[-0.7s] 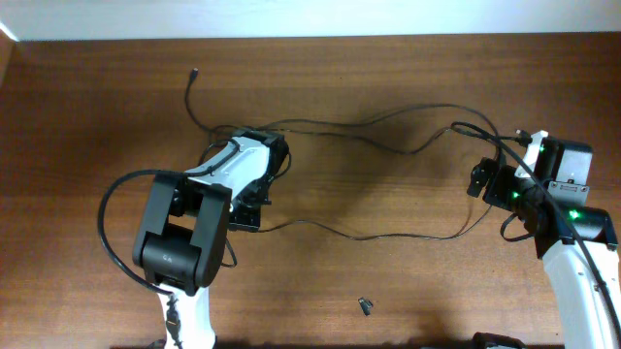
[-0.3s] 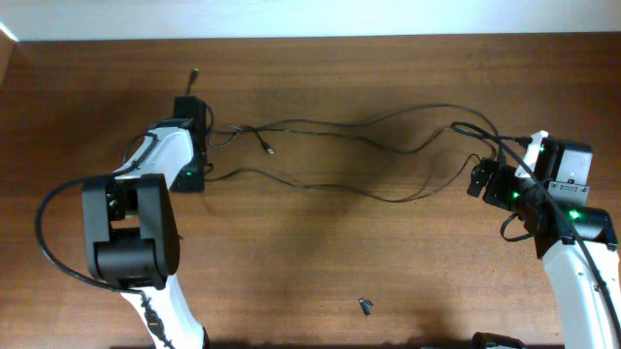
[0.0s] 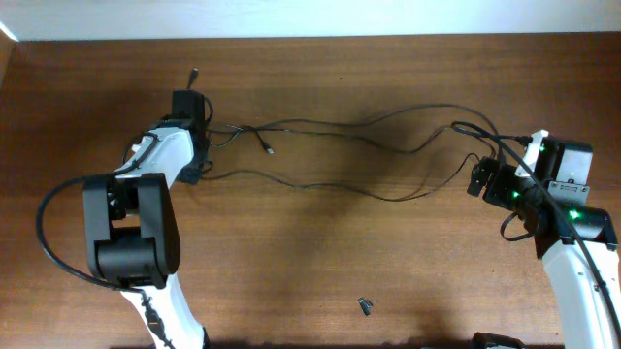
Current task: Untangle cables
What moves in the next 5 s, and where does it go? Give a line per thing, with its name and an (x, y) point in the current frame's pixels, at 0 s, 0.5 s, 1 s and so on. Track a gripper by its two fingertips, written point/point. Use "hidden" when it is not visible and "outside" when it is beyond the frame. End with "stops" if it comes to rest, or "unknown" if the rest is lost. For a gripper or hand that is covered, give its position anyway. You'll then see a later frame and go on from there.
robot's left gripper: (183, 177)/(190, 158) (165, 134)/(208, 116) (165, 128)/(209, 110) (198, 130)/(240, 137) (198, 130)/(241, 137) (198, 130)/(241, 137) (192, 129)/(236, 137) (160, 147)/(219, 158) (160, 196)/(221, 203) (178, 207)/(231, 217) (178, 207)/(231, 217)

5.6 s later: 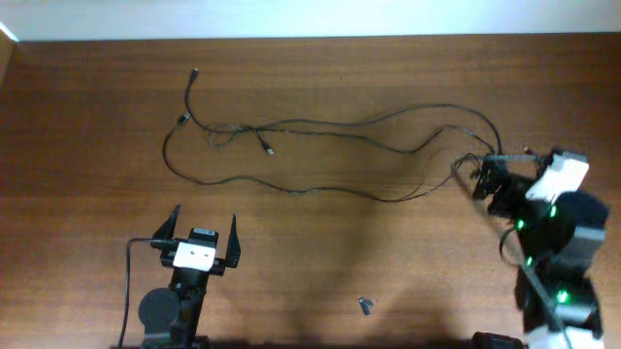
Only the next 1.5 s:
robot's right gripper: (487, 157)/(537, 170) (460, 205)/(507, 207) (443, 214)/(496, 205) (443, 214)/(496, 205)

